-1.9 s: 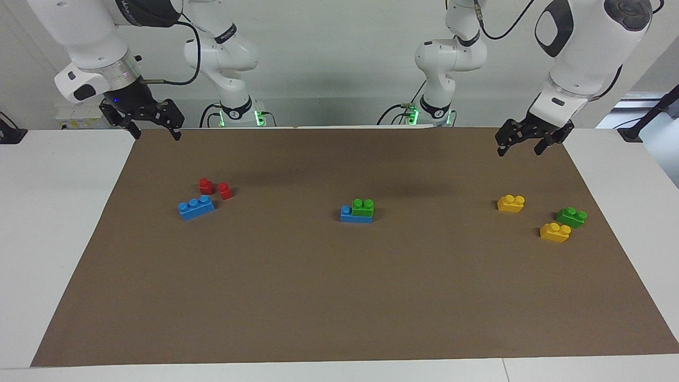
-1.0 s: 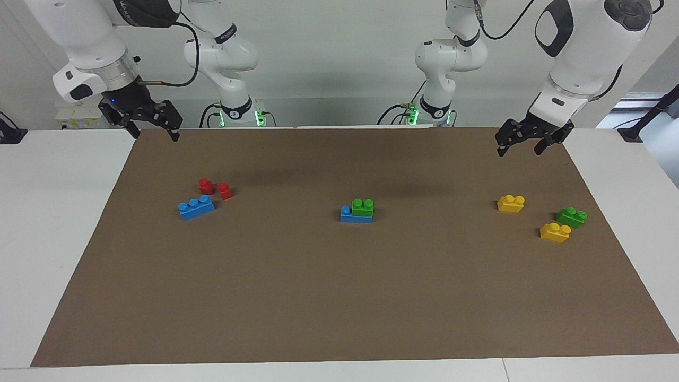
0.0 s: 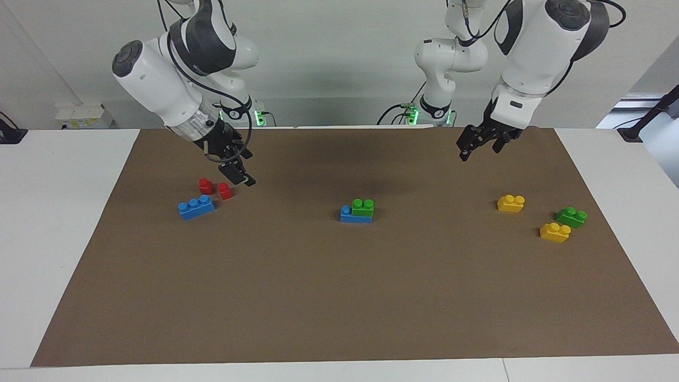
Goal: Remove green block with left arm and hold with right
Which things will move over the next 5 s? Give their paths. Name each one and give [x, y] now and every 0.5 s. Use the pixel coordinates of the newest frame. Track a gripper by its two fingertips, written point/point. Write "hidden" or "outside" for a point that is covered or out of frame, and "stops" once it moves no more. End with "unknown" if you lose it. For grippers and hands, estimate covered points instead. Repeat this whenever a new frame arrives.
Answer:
robot's left gripper: [470, 158]/[500, 150] [429, 165]/[450, 149] [401, 175]/[407, 154] [385, 190]/[385, 167] [374, 202]/[371, 178] [373, 208]/[369, 184] [370, 217]/[366, 194] [370, 219]/[366, 196] [370, 219]/[366, 196] [370, 219]/[365, 197] [368, 217]/[367, 208]
robot's right gripper: [249, 158]/[252, 182] [286, 175]/[286, 202] [294, 188]/[295, 213] [312, 200]/[315, 223] [325, 204]/[327, 227] [334, 205]/[337, 228] [344, 201]/[346, 224] [344, 204]/[345, 226] [348, 209]/[348, 224] [349, 213]/[350, 221] [350, 215]/[350, 223]

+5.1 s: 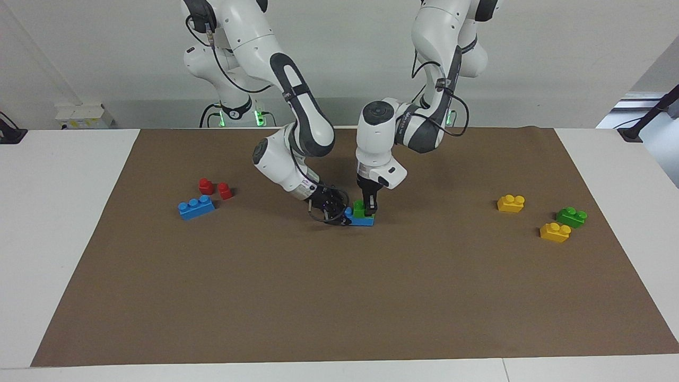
green block: [364, 209] [403, 203] [443, 198] [471, 199] [507, 214] [515, 228] [511, 240] stops
long blue block: [359, 218] [349, 222] [339, 226] [317, 228] [247, 228] [231, 231] stops
robot's left gripper: [368, 217]/[367, 208] [381, 212]/[379, 203] [440, 200]/[438, 191] [498, 204]/[498, 196] [519, 217]/[520, 209] [521, 239]/[523, 231] [516, 247]/[518, 239] [514, 252]/[522, 231] [517, 250]/[529, 232] [522, 221]/[544, 208] [520, 187]/[549, 178]
robot's right gripper: [350, 215]/[350, 223] [351, 215]/[351, 223] [345, 221]/[345, 230] [256, 224]/[255, 234] [222, 224]/[220, 234] [226, 232]/[225, 241] [220, 225]/[219, 245] [185, 192]/[194, 212] [155, 155]/[178, 167] [141, 142]/[177, 144] [142, 144]/[180, 145]

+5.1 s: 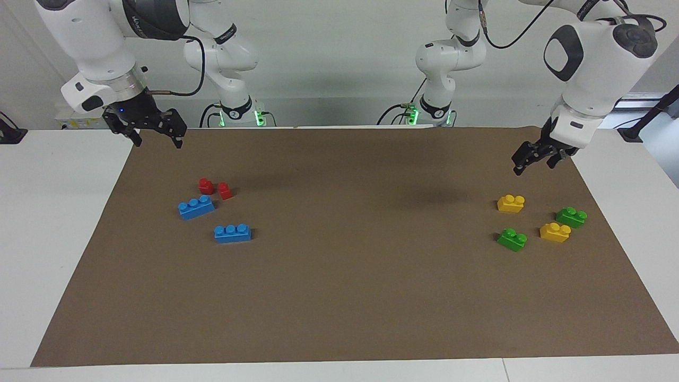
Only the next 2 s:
robot's left gripper: [520, 173]/[551, 166] [518, 149]/[552, 145] [512, 145]/[547, 142] stops

